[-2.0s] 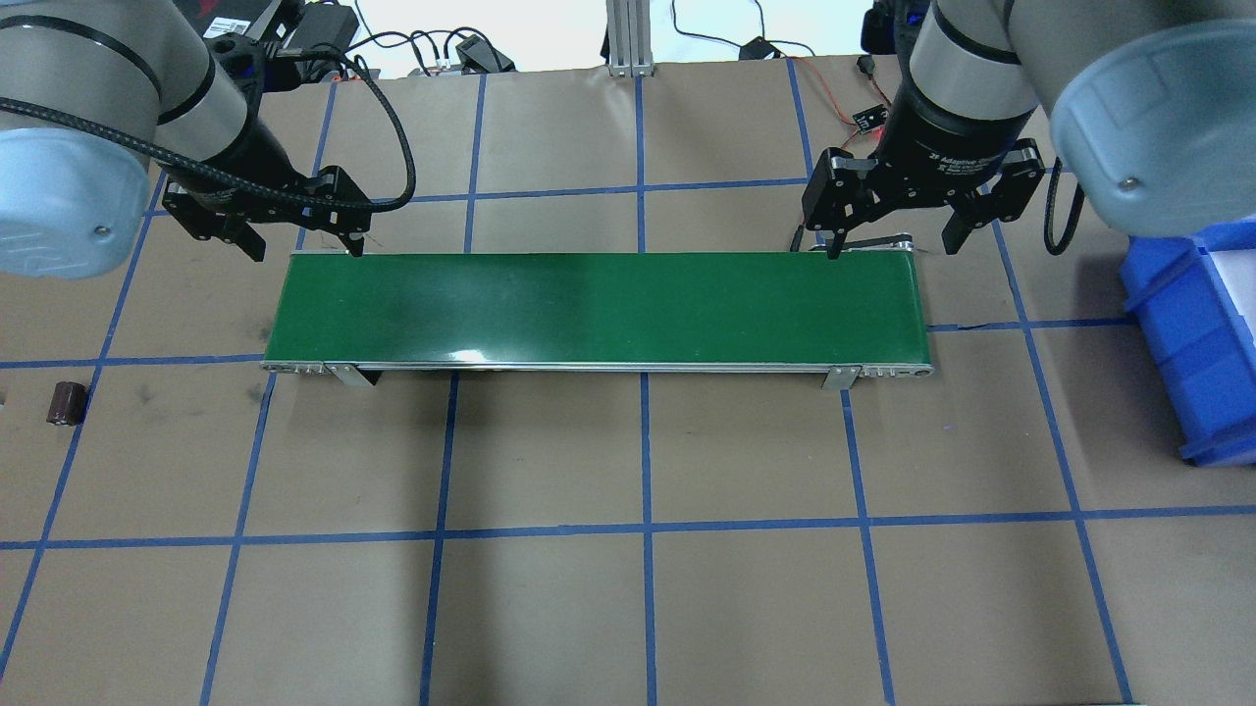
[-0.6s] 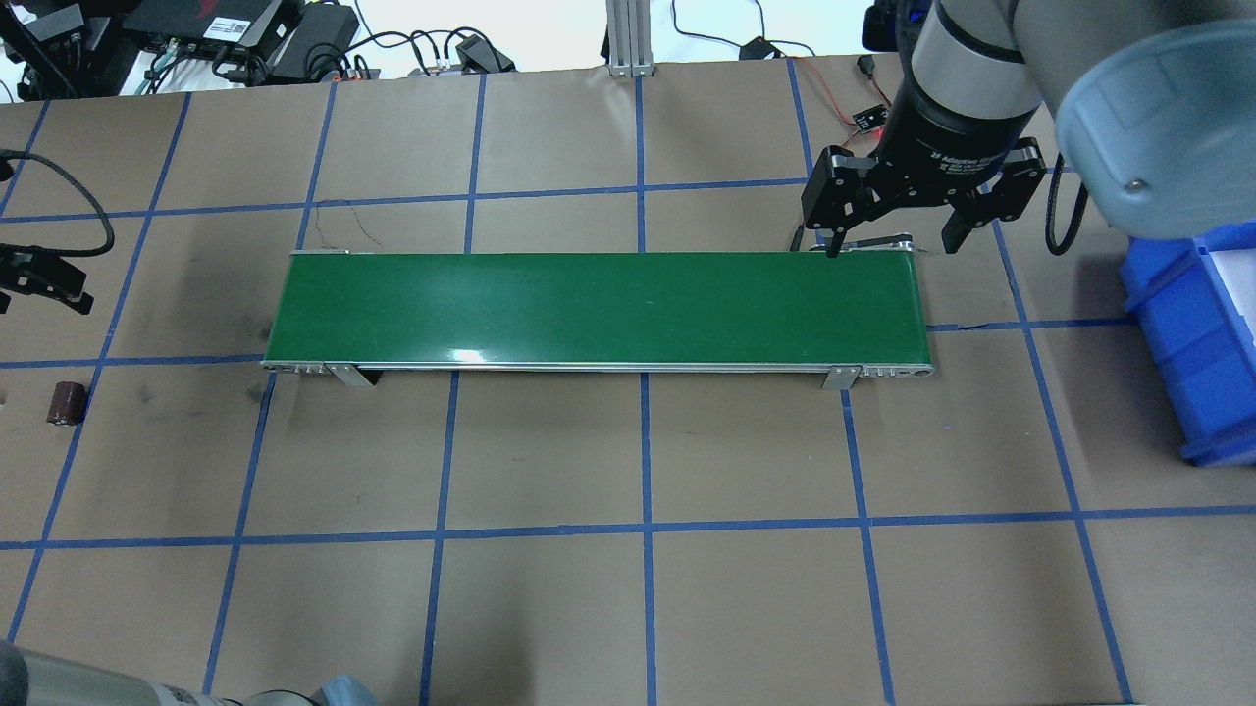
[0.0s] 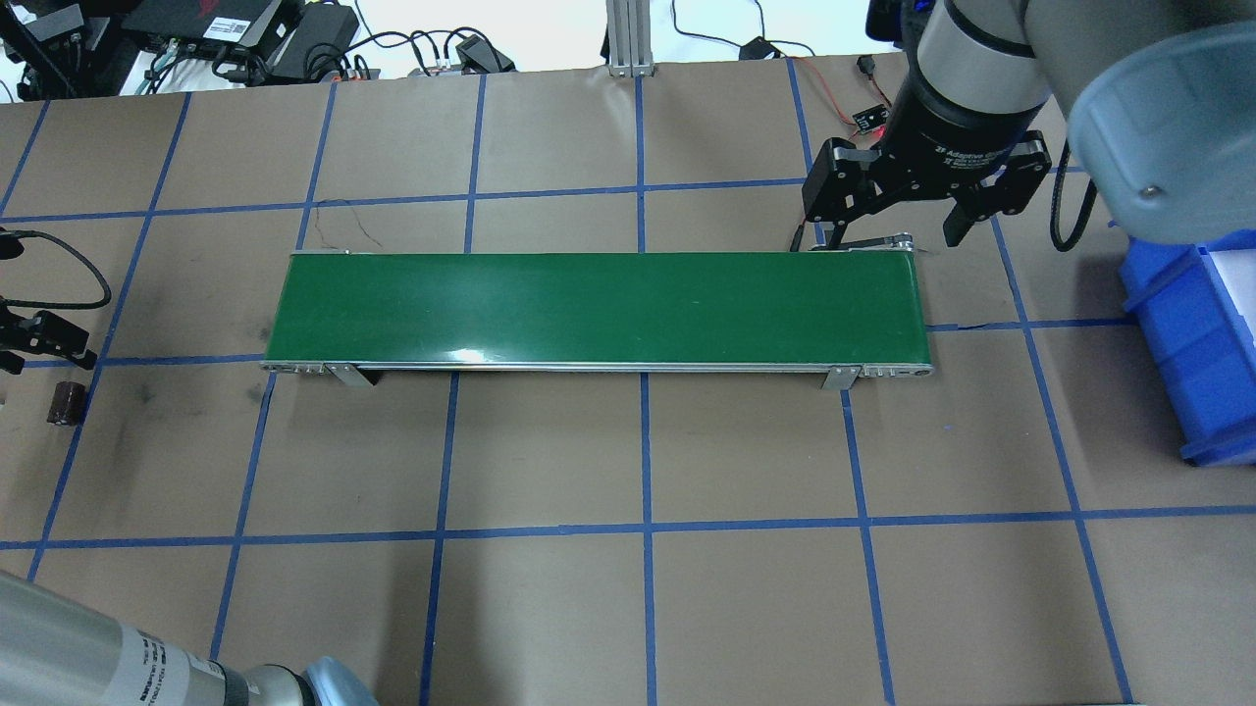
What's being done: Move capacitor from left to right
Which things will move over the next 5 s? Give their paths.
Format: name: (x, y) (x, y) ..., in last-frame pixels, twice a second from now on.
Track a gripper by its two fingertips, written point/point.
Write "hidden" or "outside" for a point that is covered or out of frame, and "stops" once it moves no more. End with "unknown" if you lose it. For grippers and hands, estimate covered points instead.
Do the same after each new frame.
dark cylindrical capacitor: (67, 404) (67, 404) (67, 404) (67, 404) (58, 397) (45, 339) (165, 254) (256, 262) (290, 283) (305, 294) (335, 293)
robot's left gripper: (20, 367)/(87, 362) (19, 375)/(87, 368) (24, 391)/(92, 382) (23, 408)/(88, 400) (38, 408)/(62, 406) (16, 355)/(43, 356) (159, 247)/(185, 253) (248, 260)/(271, 266) (271, 286)/(294, 289) (281, 293)/(306, 294) (239, 255)/(312, 256)

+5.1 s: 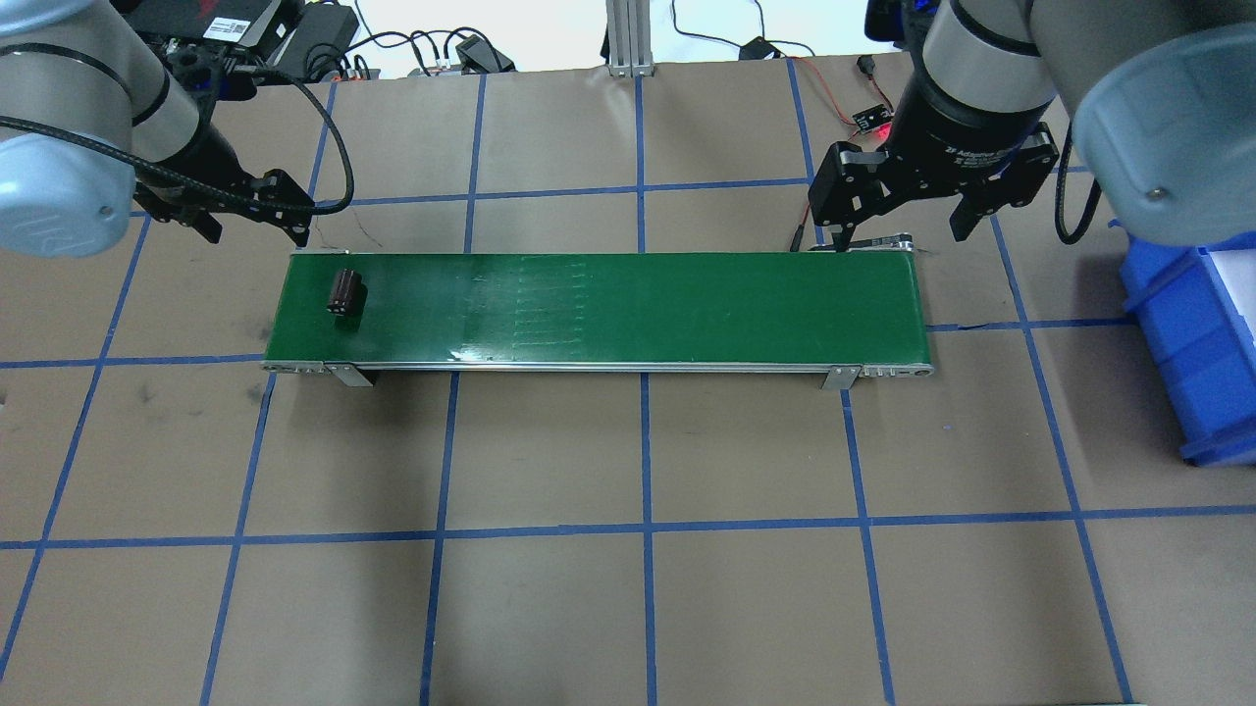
dark cylindrical capacitor: (345, 292) (374, 292) (417, 292) (450, 292) (488, 292) (526, 292) (564, 292) (601, 292) (639, 292) (675, 292) (711, 292)
robot's left gripper: (223, 238)/(303, 241) (192, 235)/(281, 241) (247, 243)/(332, 247) (272, 252)/(358, 250) (282, 261)/(367, 258) (300, 270)/(384, 269) (301, 273)/(386, 272) (301, 275)/(386, 275) (308, 276)/(392, 277) (314, 261)/(397, 262) (314, 255)/(396, 256)
robot's right gripper: (839, 247)/(946, 238) (836, 246)/(941, 238) (808, 242)/(899, 236) (784, 260)/(864, 257) (785, 275)/(860, 281) (788, 271)/(861, 276) (787, 266)/(860, 269) (786, 265)/(859, 268) (786, 267)/(858, 270) (783, 269)/(855, 274) (772, 273)/(843, 282)

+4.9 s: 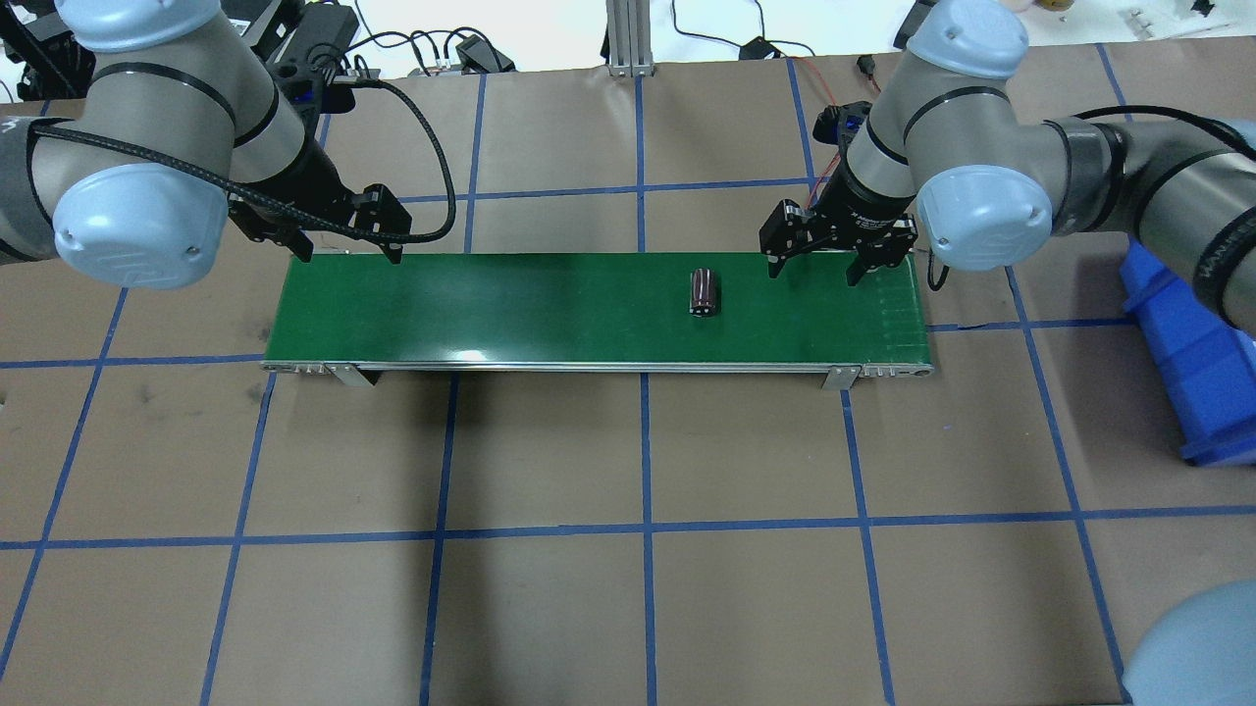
dark cylindrical capacitor: (703, 292) (741, 292) (783, 291) (904, 257) (1026, 223) (1134, 192) hidden hidden (1254, 318) stops
robot's right gripper: (774, 273)/(845, 281) (756, 275)/(826, 284) (756, 283)/(824, 289) (795, 294)/(844, 294) (870, 232)/(896, 232) (1123, 200)/(1153, 196) outside outside outside (1135, 178)/(1245, 164) (965, 174)/(1078, 159)

